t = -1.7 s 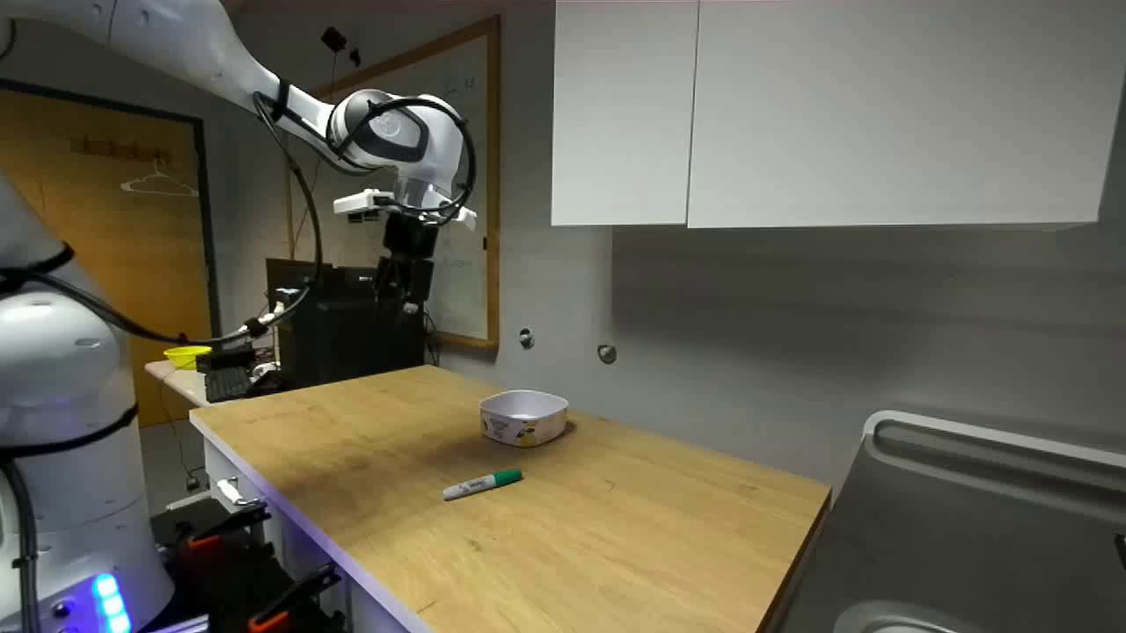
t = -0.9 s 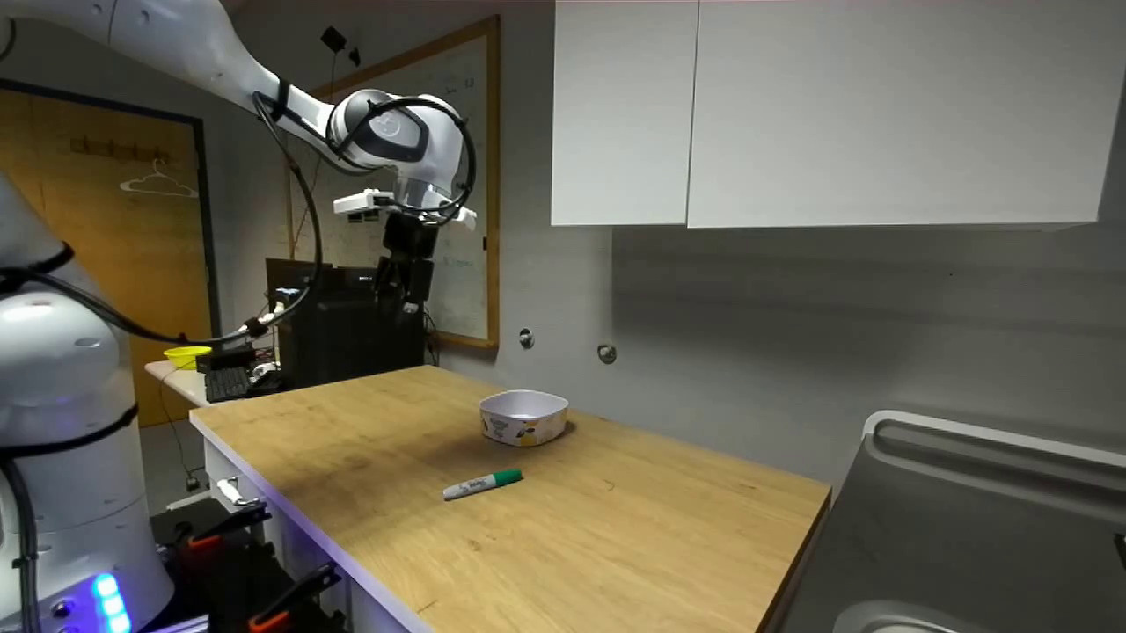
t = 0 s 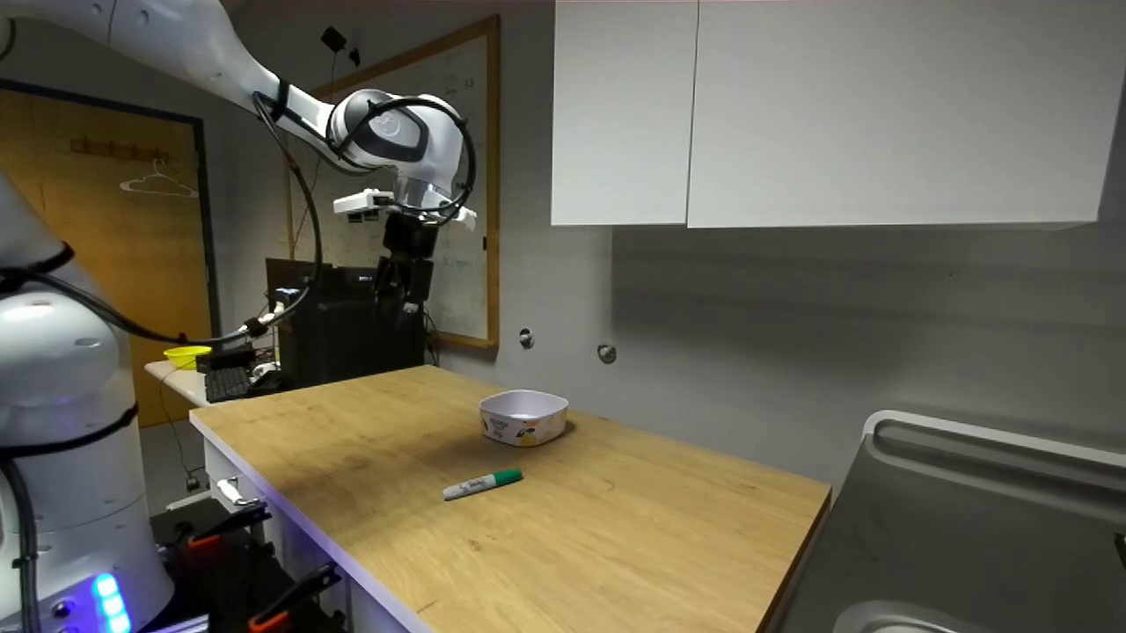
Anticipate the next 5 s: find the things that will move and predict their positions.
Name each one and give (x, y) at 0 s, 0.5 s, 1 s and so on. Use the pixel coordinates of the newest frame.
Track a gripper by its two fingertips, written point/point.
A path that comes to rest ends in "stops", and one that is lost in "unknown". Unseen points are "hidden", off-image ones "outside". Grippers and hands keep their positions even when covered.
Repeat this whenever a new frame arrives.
gripper: (403, 327)/(381, 320) (403, 327)/(381, 320) (411, 329)/(389, 321) (459, 370)/(435, 361) (506, 441)/(482, 423) (527, 453)/(501, 430) (528, 472)/(502, 448) (511, 500)/(490, 471) (497, 495)/(483, 476) (489, 477)/(488, 475) (492, 474)/(485, 465)

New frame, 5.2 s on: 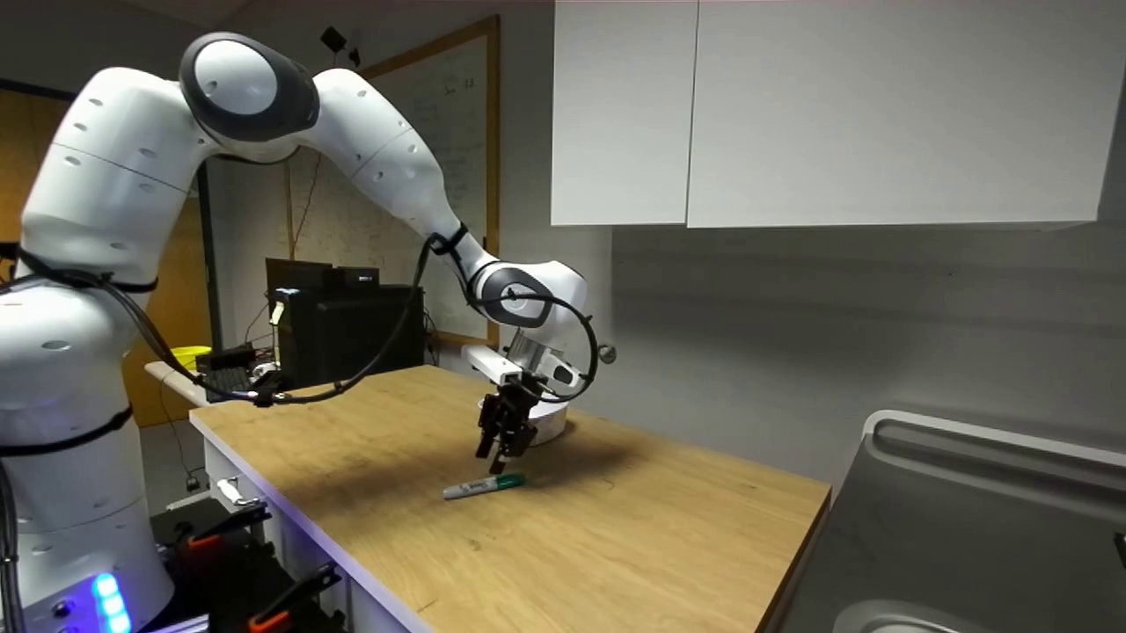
green-capped marker: (482, 484) (482, 484) (482, 484) (482, 485) (482, 484) (491, 439) (497, 375) (508, 352) (521, 360) (526, 383) (530, 403)
gripper: (494, 472)/(482, 458) (495, 480)/(472, 454) (485, 498)/(464, 470) (477, 499)/(466, 484) (475, 492)/(471, 486) (483, 458)/(479, 453) (490, 372)/(485, 369) (501, 350)/(496, 349) (517, 362)/(511, 362) (522, 383)/(516, 382) (525, 402)/(519, 401)

